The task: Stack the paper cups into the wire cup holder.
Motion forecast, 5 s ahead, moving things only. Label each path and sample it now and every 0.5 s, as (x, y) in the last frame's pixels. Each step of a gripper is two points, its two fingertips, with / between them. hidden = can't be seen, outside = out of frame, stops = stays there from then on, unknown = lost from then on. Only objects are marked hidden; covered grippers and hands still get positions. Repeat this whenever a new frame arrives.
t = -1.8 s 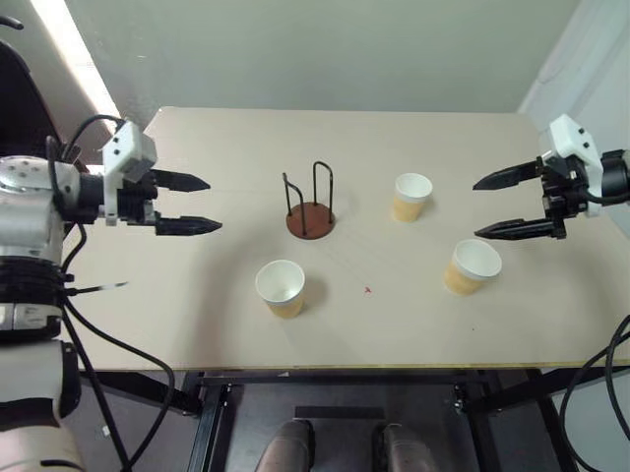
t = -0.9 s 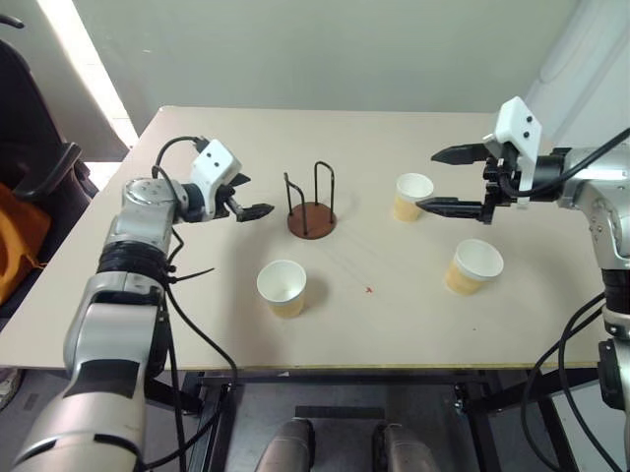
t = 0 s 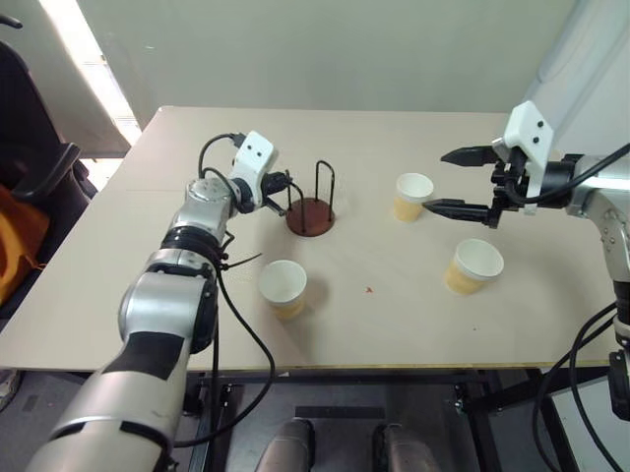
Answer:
wire cup holder with wooden base: (310, 203) (324, 211) (349, 250) (371, 269) (380, 286) (379, 294) stops
yellow and white paper cup: (474, 267) (474, 267) (474, 267) (474, 267) (474, 267) (474, 267) (474, 267) (474, 267) (446, 247) (394, 240) (378, 277)
left gripper: (289, 178)/(292, 182) (305, 179)/(308, 183) (333, 210)/(336, 215) (351, 231)/(354, 236) (362, 249)/(366, 256) (343, 245)/(354, 271) (322, 229)/(327, 277) (316, 222)/(315, 276) (311, 220)/(311, 274) stops
right gripper: (440, 159)/(421, 204) (444, 197)/(437, 245) (449, 224)/(450, 275) (448, 230)/(449, 281) (449, 234)/(450, 285) (462, 239)/(462, 289) (474, 253)/(473, 298) (478, 265)/(474, 292) (460, 250)/(453, 264) (418, 240)/(414, 256) (408, 252)/(417, 274)

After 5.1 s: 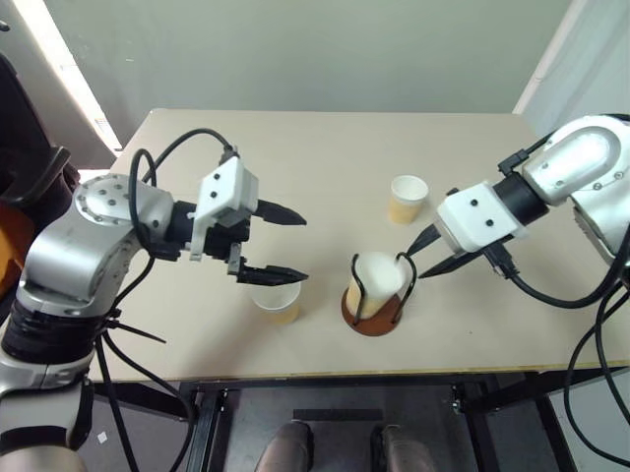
yellow and white paper cup: (412, 198) (412, 198) (405, 197) (411, 177) (417, 156) (399, 213) (387, 244) (371, 277) (371, 277) (371, 277) (381, 279)
yellow and white paper cup: (282, 289) (282, 289) (272, 294) (272, 294) (272, 294) (272, 294) (272, 294) (272, 294) (270, 294) (264, 296) (298, 237)
left gripper: (307, 223)/(309, 276) (297, 183)/(313, 227) (303, 188)/(321, 229) (292, 191)/(307, 237) (282, 195)/(294, 245) (279, 221)/(283, 271) (279, 231)/(281, 282) (277, 233)/(277, 282) (280, 232)/(271, 272) (279, 263)/(275, 279) (311, 207)/(309, 213)
right gripper: (407, 255)/(417, 277) (411, 156)/(417, 206) (414, 183)/(408, 215) (425, 170)/(416, 197) (436, 158)/(425, 178) (422, 218)/(415, 235) (406, 250)/(404, 263) (384, 248)/(404, 279) (371, 210)/(380, 268) (377, 213)/(379, 271) (439, 223)/(439, 279)

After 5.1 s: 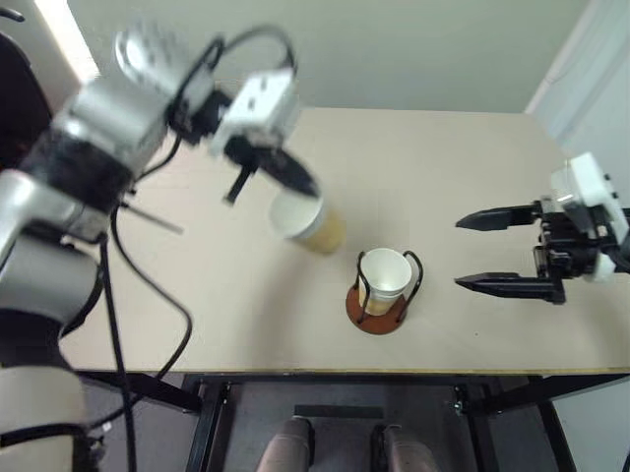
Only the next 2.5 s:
yellow and white paper cup: (307, 222) (389, 235) (383, 257) (388, 272) (385, 278) (378, 276)
left gripper: (319, 191)/(317, 197) (411, 202)/(408, 214) (408, 233)/(404, 243) (410, 228)/(392, 252) (342, 210)/(326, 250) (210, 218)/(219, 258)
right gripper: (455, 225)/(454, 281) (480, 222)/(472, 279) (483, 228)/(471, 285) (477, 227)/(465, 285) (465, 220)/(459, 273) (463, 214)/(461, 262)

